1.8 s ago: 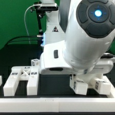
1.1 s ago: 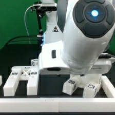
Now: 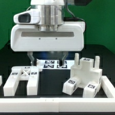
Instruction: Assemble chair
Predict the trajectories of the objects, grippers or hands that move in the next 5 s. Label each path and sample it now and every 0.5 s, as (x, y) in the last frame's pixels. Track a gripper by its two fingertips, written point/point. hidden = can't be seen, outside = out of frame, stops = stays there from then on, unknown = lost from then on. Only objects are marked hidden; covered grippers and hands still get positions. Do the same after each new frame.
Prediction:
white chair back: (23, 79) (23, 79) (23, 79) (23, 79) (24, 75) (29, 56) (44, 47) (60, 43) (77, 44) (85, 47) (87, 50)
gripper: (36, 66)/(58, 66) (22, 72)/(43, 71) (23, 80)/(41, 80) (24, 83)/(42, 83) (29, 83)/(37, 83) (38, 56)/(46, 56) (61, 44)/(70, 44) (67, 45)/(76, 46) (89, 46)/(97, 47) (91, 51)/(100, 52) (92, 53)/(101, 54)

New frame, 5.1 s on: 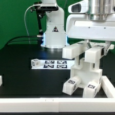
white chair seat with legs: (84, 78) (84, 78) (84, 78) (84, 78) (84, 78) (84, 78) (83, 77) (80, 80) (77, 81) (75, 80) (75, 80)
white chair back: (87, 51) (88, 51) (86, 51) (88, 51) (90, 51) (88, 50) (86, 55) (83, 59) (79, 66) (77, 65) (77, 65)
gripper: (93, 53)/(102, 54) (93, 54)/(102, 55) (92, 54)/(101, 55) (95, 54)/(104, 54) (96, 53)/(106, 54) (93, 53)/(102, 54) (92, 59)/(101, 60) (91, 62)/(100, 63) (87, 63)/(100, 63) (83, 60)/(105, 61) (86, 34)/(108, 32)

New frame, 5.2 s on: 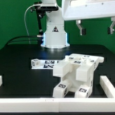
gripper: (86, 35)/(108, 34) (88, 37)/(108, 36) (89, 38)/(108, 38) (90, 45)/(106, 47) (90, 49)/(106, 49) (86, 52)/(101, 52) (80, 60)/(94, 60) (79, 63)/(93, 64) (82, 63)/(91, 63) (78, 45)/(87, 44) (58, 49)/(67, 48)

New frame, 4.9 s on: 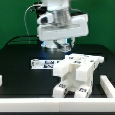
white cube nut with markers: (66, 48) (58, 53) (50, 58) (49, 58) (28, 62) (22, 66) (19, 69) stops
gripper: (60, 49)/(70, 47) (57, 50)/(67, 49) (46, 58)/(55, 58) (45, 59)/(55, 58) (23, 62)/(32, 62) (18, 66)/(25, 68) (16, 69)/(22, 71) (14, 68)/(24, 72) (11, 66)/(25, 69) (10, 68)/(26, 68) (6, 66)/(24, 65)

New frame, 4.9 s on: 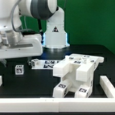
white cube nut with markers: (19, 70) (19, 70) (19, 70) (19, 70) (19, 70) (20, 69) (20, 69) (24, 57) (27, 51) (46, 41) (63, 36)
gripper: (9, 67)/(26, 65) (9, 68)/(26, 66) (13, 68)/(30, 65) (9, 69)/(26, 68) (9, 69)/(26, 68) (13, 69)/(27, 69) (16, 69)/(23, 69) (19, 55)/(27, 54) (19, 51)/(28, 51) (49, 34)/(58, 34) (54, 33)/(63, 33)

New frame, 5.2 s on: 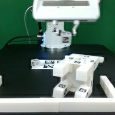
white cube nut with markers: (66, 38) (80, 42) (85, 45) (88, 48) (90, 51) (89, 53) (89, 56) (88, 57) stops
gripper: (63, 36)/(72, 36) (78, 40)/(88, 40) (85, 33)/(95, 32) (84, 44)/(94, 43) (85, 48)/(95, 48) (85, 52)/(94, 51) (84, 54)/(94, 53) (84, 55)/(93, 55) (80, 55)/(97, 55) (78, 55)/(99, 55) (77, 50)/(99, 49)

